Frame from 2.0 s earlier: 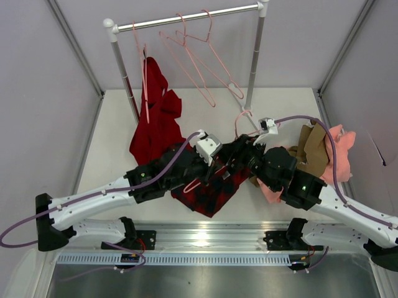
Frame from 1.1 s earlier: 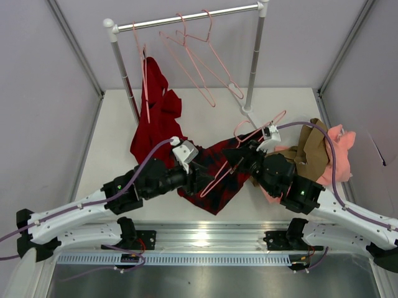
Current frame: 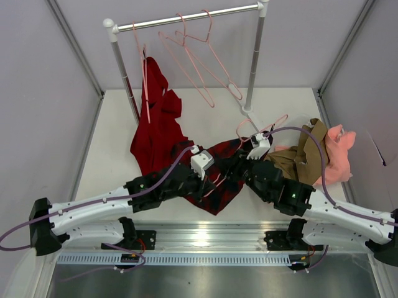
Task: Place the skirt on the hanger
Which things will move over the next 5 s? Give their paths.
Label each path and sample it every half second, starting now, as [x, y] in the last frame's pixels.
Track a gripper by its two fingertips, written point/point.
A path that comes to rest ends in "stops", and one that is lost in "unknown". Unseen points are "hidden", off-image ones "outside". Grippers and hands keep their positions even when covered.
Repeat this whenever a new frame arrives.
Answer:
pink wire hanger: [244, 150] [245, 147] [251, 143] [252, 142] [254, 142] [256, 142] [259, 143] [252, 145] [251, 151] stops
robot's left gripper: [215, 185]/[215, 185] [217, 183]/[217, 183] [198, 178]/[204, 182] [196, 199]/[204, 202] [196, 197]/[211, 201] [205, 192]/[213, 194] [204, 188]/[204, 188] [191, 198]/[191, 198] [194, 202]/[194, 202] [198, 201]/[201, 202] [212, 200]/[219, 203]
robot's right gripper: [215, 160]/[222, 160] [218, 170]/[218, 170] [225, 165]/[225, 165] [227, 164]/[227, 164] [228, 163]/[228, 163] [230, 162]/[230, 162] [234, 164]/[234, 164] [227, 166]/[227, 166] [226, 173]/[226, 173] stops

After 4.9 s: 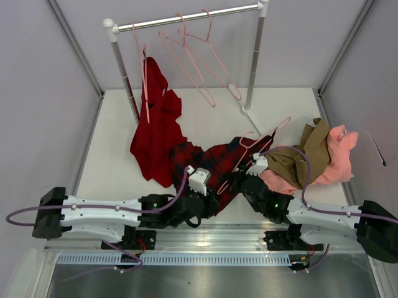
robot's left gripper: [211, 200]/[218, 203] [208, 193]/[217, 193] [209, 198]/[216, 196] [208, 197]/[214, 193] [206, 196]/[212, 192] [206, 192]/[211, 188] [207, 191]/[212, 186] [210, 187]/[211, 187] [210, 181]/[210, 181] [207, 179]/[207, 179] [209, 185]/[209, 185]
robot's right gripper: [228, 173]/[228, 173] [229, 173]/[229, 173] [229, 173]/[229, 173] [229, 173]/[229, 173] [229, 173]/[229, 173] [230, 172]/[230, 172] [234, 173]/[234, 173] [238, 175]/[238, 175] [238, 175]/[238, 175] [232, 170]/[232, 170] [231, 166]/[231, 166]

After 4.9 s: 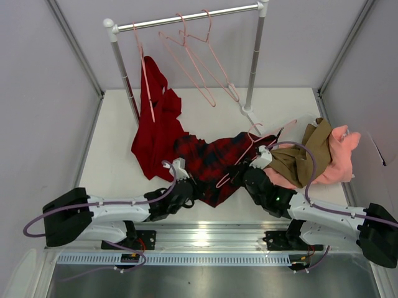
robot's left gripper: [208, 183]/[208, 183] [213, 192]/[222, 196] [214, 189]/[220, 195] [215, 189]/[221, 196] [215, 191]/[215, 191] [214, 187]/[214, 187] [211, 189]/[211, 189] [211, 190]/[211, 190] [210, 189]/[210, 189] [211, 190]/[211, 190] [207, 186]/[207, 186]
robot's right gripper: [230, 166]/[230, 166] [238, 167]/[238, 167] [239, 168]/[239, 168] [239, 168]/[239, 168] [239, 167]/[239, 168] [235, 165]/[235, 165] [232, 163]/[232, 163] [231, 160]/[231, 160] [229, 160]/[229, 160] [227, 159]/[227, 159] [225, 159]/[225, 159]

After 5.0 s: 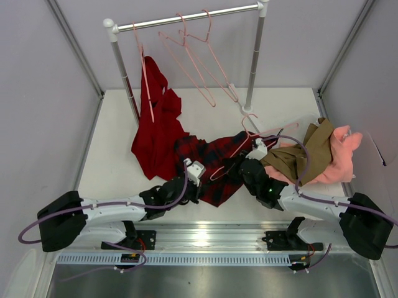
pink wire hanger: [251, 145] [251, 145] [249, 146] [249, 147] [247, 148] [246, 150] [249, 150] [253, 150] [259, 149] [262, 148] [262, 148]
robot's left gripper: [207, 186]/[207, 186] [205, 184]/[205, 184] [205, 185]/[206, 186] [207, 183]/[207, 183] [204, 179]/[204, 179] [205, 178]/[205, 178] [208, 180]/[208, 180] [214, 178]/[214, 178] [219, 173]/[219, 173] [222, 170]/[222, 170] [228, 166]/[228, 166]
robot's right gripper: [225, 159]/[225, 159] [224, 160]/[224, 160] [223, 162]/[223, 162] [223, 162]/[223, 162] [223, 164]/[223, 164] [221, 168]/[221, 168] [222, 165]/[222, 165] [224, 163]/[224, 163] [227, 160]/[227, 160] [230, 158]/[230, 158] [230, 156]/[230, 156]

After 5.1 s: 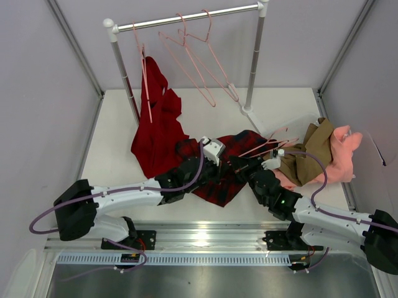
pink wire hanger: [262, 148] [259, 147] [254, 145] [252, 145] [251, 145] [251, 146] [250, 146] [249, 147] [250, 147] [250, 147] [242, 136]
robot's left gripper: [229, 166]/[229, 166] [225, 168]/[237, 176] [193, 153]/[213, 164] [189, 166]/[202, 172] [192, 170]/[204, 175] [197, 168]/[206, 173] [204, 165]/[210, 168] [212, 161]/[218, 165] [210, 156]/[219, 162] [196, 157]/[211, 167] [196, 154]/[203, 160]
robot's right gripper: [230, 156]/[230, 156] [229, 156]/[229, 156] [224, 155]/[224, 155] [222, 155]/[222, 155] [222, 155]/[222, 155] [222, 155]/[222, 155] [221, 154]/[221, 154] [219, 156]/[219, 156] [220, 154]/[220, 154] [220, 156]/[220, 156] [212, 149]/[212, 149]

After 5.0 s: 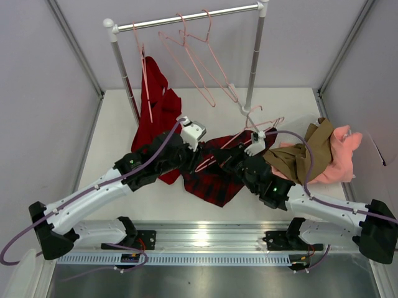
red and black plaid skirt: [221, 165] [221, 163] [218, 162] [214, 160] [217, 163] [219, 167] [212, 179] [185, 202] [182, 204] [180, 207] [183, 211]
pink wire hanger: [243, 137] [230, 122] [216, 121] [208, 125] [209, 132] [210, 138] [190, 152] [147, 165] [144, 168] [149, 186] [166, 188]
robot's left gripper: [196, 154]/[203, 160] [185, 125]/[198, 135] [188, 91]/[204, 100] [203, 89]/[212, 92] [208, 91]/[208, 91] [215, 99]/[215, 99] [198, 115]/[198, 115] [152, 128]/[152, 128] [149, 125]/[149, 125] [163, 152]/[163, 152] [188, 150]/[188, 150]
robot's right gripper: [213, 150]/[213, 150] [203, 139]/[203, 139] [192, 145]/[192, 145] [187, 154]/[187, 154] [198, 159]/[198, 159] [211, 163]/[218, 161] [246, 149]/[260, 147] [218, 117]/[237, 118] [182, 93]/[201, 91] [205, 154]/[221, 151] [189, 171]/[202, 153]

